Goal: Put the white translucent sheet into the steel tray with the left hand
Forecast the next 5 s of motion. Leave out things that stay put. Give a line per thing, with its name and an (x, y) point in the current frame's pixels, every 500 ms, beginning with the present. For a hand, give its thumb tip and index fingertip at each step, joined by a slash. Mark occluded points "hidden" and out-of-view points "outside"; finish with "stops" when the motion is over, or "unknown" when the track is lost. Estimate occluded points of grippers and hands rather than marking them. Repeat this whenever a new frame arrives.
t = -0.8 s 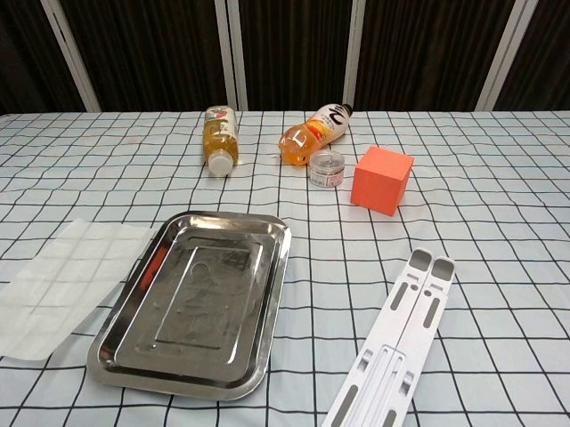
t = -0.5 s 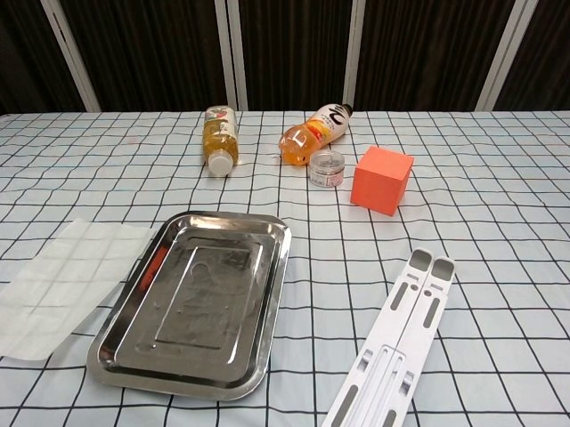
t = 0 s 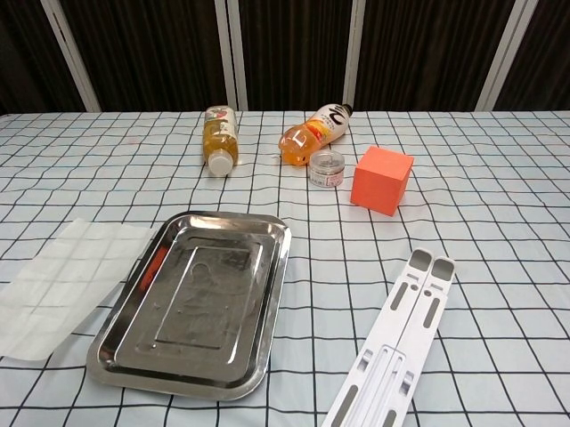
white translucent sheet: (61, 285) (61, 285) (61, 285) (67, 280) (64, 277) (78, 237) (146, 226) (196, 242) (200, 273) (197, 283) (195, 294)
left robot hand: outside outside (0, 316)/(0, 298) (0, 318)/(0, 313) (0, 314)/(0, 309) (0, 216)/(4, 212) (89, 204)/(92, 199) (137, 236)/(139, 232) (122, 282)/(125, 279) (123, 290)/(136, 282) (107, 307)/(169, 250)

